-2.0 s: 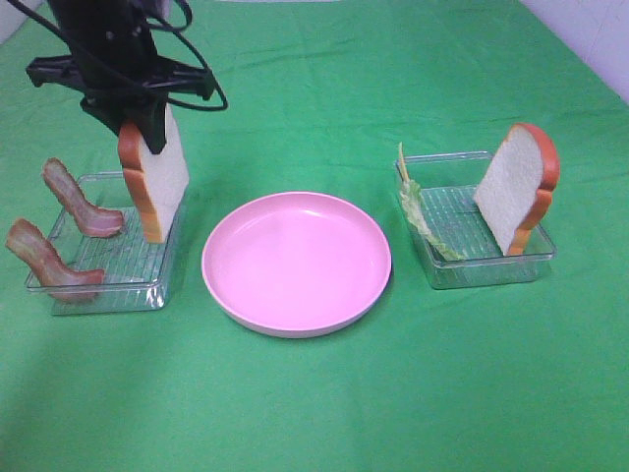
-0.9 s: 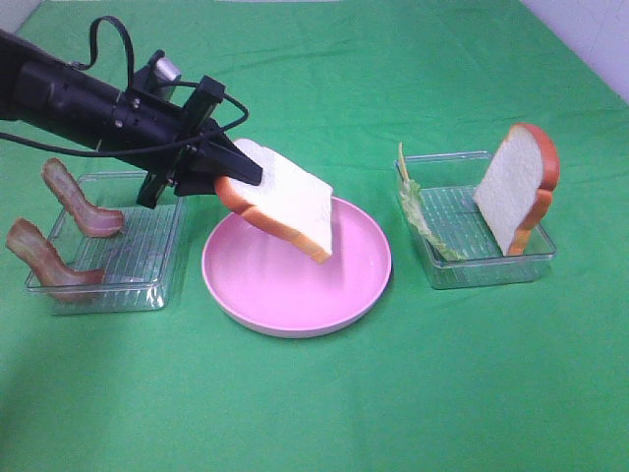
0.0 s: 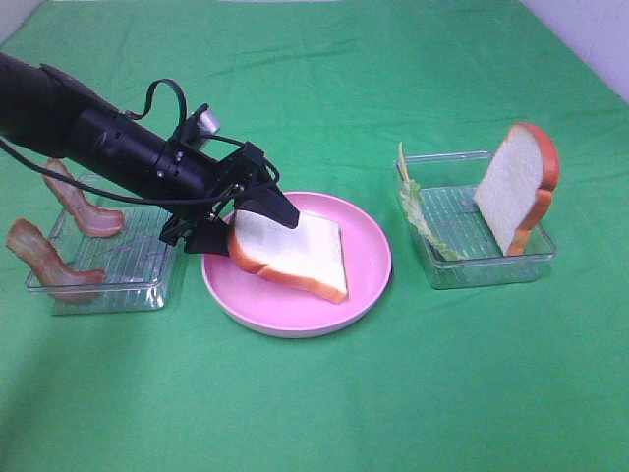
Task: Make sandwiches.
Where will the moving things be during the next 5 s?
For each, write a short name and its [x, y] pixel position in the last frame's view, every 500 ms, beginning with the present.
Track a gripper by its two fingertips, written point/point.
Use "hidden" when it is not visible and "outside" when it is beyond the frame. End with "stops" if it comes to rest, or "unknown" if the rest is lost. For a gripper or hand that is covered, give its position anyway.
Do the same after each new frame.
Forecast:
left gripper: [246, 253]/[296, 226] [201, 216]/[260, 211] [136, 147]/[204, 155] outside outside outside outside outside outside outside outside
right gripper: outside outside outside outside outside outside outside outside [562, 132]/[607, 134] [448, 150]/[509, 148] [400, 188]/[458, 186]

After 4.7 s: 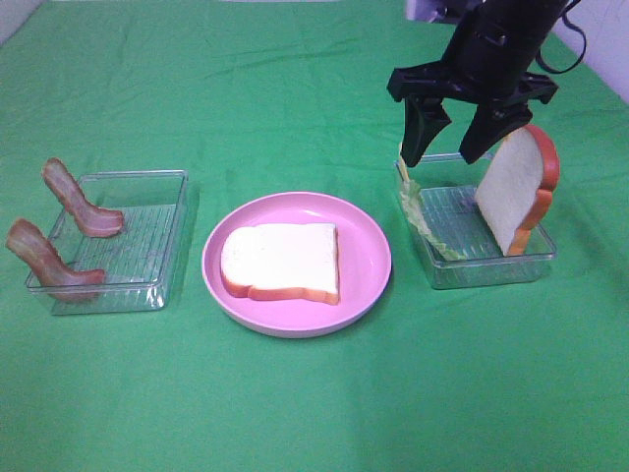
green lettuce leaf: [426, 221] [426, 221] [437, 214] [449, 206] [455, 187] [424, 103] [365, 148] [304, 201] [266, 245] [283, 255] [284, 255]
right gripper: [409, 166]/[468, 163] [393, 207]/[449, 206] [415, 202]/[454, 202] [440, 195]/[461, 195] [457, 176]/[463, 178] [429, 88]/[435, 93] [372, 137]/[378, 141] [313, 196]/[319, 198] [273, 242]/[292, 242] [281, 227]/[334, 227] [357, 171]/[428, 163]

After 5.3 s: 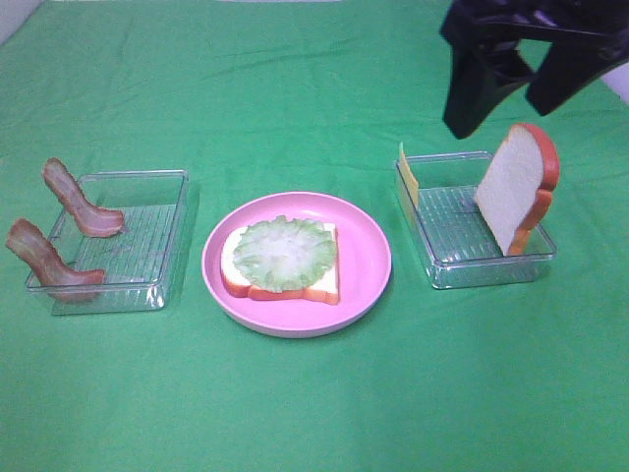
bacon strip: [51, 264] [51, 264] [51, 264] [51, 264] [51, 264] [51, 264] [51, 264] [52, 264] [52, 264] [59, 263] [118, 208]
left gripper: outside outside outside outside outside [0, 242]/[42, 246] [4, 243]/[43, 247] [12, 246]/[43, 248] [20, 249]/[44, 250] [42, 245]/[52, 246] [106, 188]/[114, 188]

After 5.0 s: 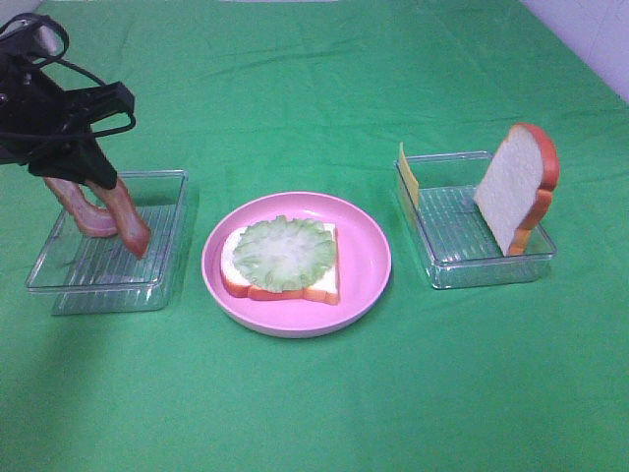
bacon strip: [118, 208] [224, 135] [307, 187] [307, 232] [289, 244] [283, 246] stops
left gripper: [106, 188]/[114, 188] [212, 115]/[219, 109] [299, 171]/[305, 164] [283, 223]/[291, 220] [242, 222]/[262, 218] [218, 190]/[257, 180] [168, 159]/[224, 147] [71, 142]/[135, 142] [29, 158]/[93, 164] [17, 186]/[71, 189] [41, 185]/[60, 186]

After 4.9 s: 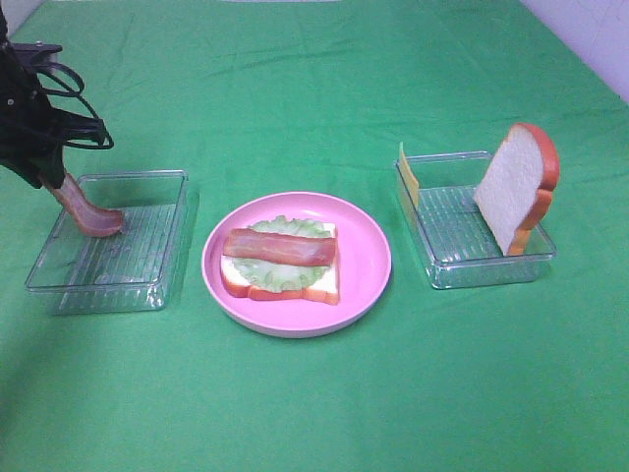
bacon strip: [81, 203] [90, 188] [146, 151] [256, 141] [315, 174] [306, 226] [297, 236] stops
left gripper: [38, 188]/[58, 189] [60, 167]/[71, 167] [127, 131]/[135, 129] [244, 118]/[252, 115] [295, 153]/[303, 152] [271, 205]/[279, 206] [247, 207]/[268, 209] [189, 166]/[259, 179] [58, 65]/[146, 92] [5, 89]/[26, 114] outside

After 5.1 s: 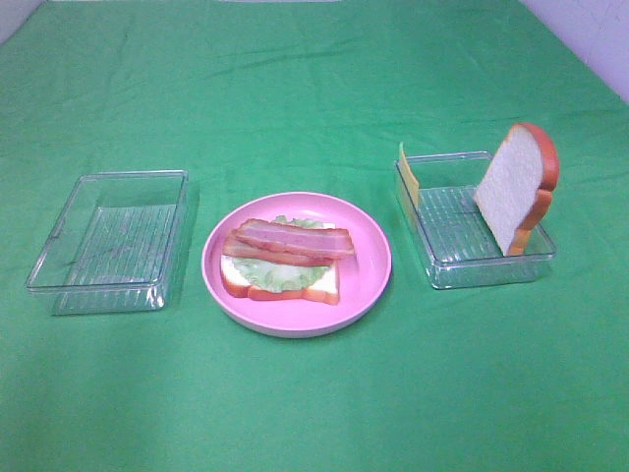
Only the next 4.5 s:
yellow cheese slice: [408, 183] [408, 183] [408, 183] [408, 183] [408, 183] [408, 183] [408, 183] [408, 183] [410, 183] [400, 150]
right gripper: outside outside outside [513, 146]/[585, 166] [409, 131]/[480, 114] [378, 160]/[437, 147] [366, 179]/[412, 169] [380, 181]/[415, 177] [400, 180]/[414, 178] [398, 143]/[405, 141]

